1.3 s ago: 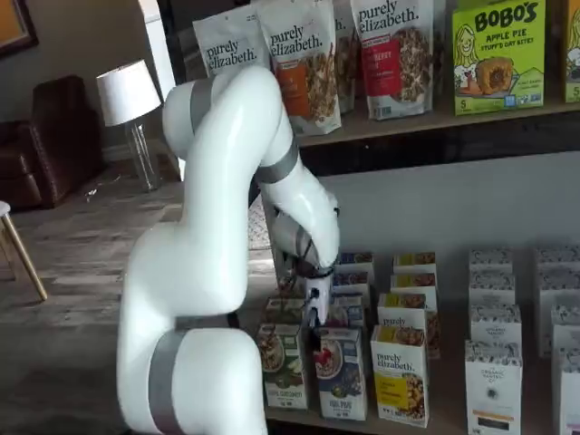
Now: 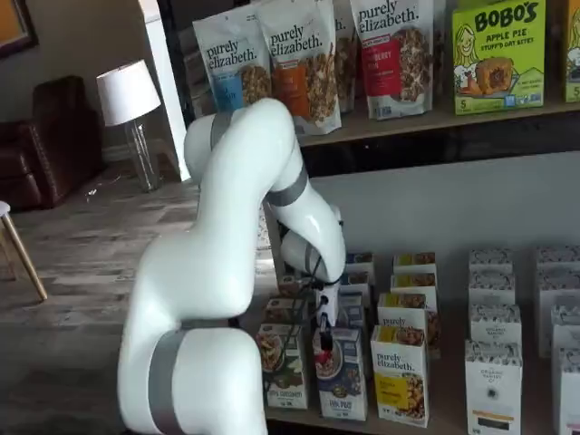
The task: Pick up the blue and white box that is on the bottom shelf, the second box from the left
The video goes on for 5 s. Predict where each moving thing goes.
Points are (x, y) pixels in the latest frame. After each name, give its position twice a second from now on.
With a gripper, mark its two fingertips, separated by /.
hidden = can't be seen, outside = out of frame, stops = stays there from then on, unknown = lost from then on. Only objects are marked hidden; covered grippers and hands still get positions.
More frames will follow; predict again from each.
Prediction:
blue and white Flax Plus box: (341, 374) (341, 374) (341, 374) (341, 374) (340, 375) (340, 376) (340, 377) (339, 378) (337, 378) (334, 380) (327, 384)
gripper: (327, 346)/(333, 317) (333, 351)/(338, 323) (334, 355)/(339, 330) (333, 358)/(338, 334) (333, 357)/(337, 336) (332, 356)/(337, 337) (333, 355)/(336, 341) (332, 354)/(335, 341) (332, 354)/(335, 341) (326, 353)/(329, 340) (318, 357)/(322, 344)

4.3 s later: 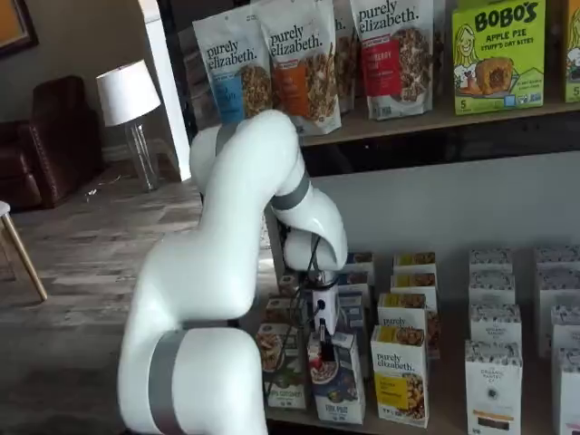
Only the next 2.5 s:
blue and white Flax Plus box: (336, 378) (329, 382) (323, 387) (315, 389) (303, 382) (295, 377)
gripper: (329, 354)/(332, 340) (321, 355)/(325, 341) (314, 361)/(317, 347) (306, 365)/(311, 350) (292, 358)/(297, 343) (284, 348)/(290, 332)

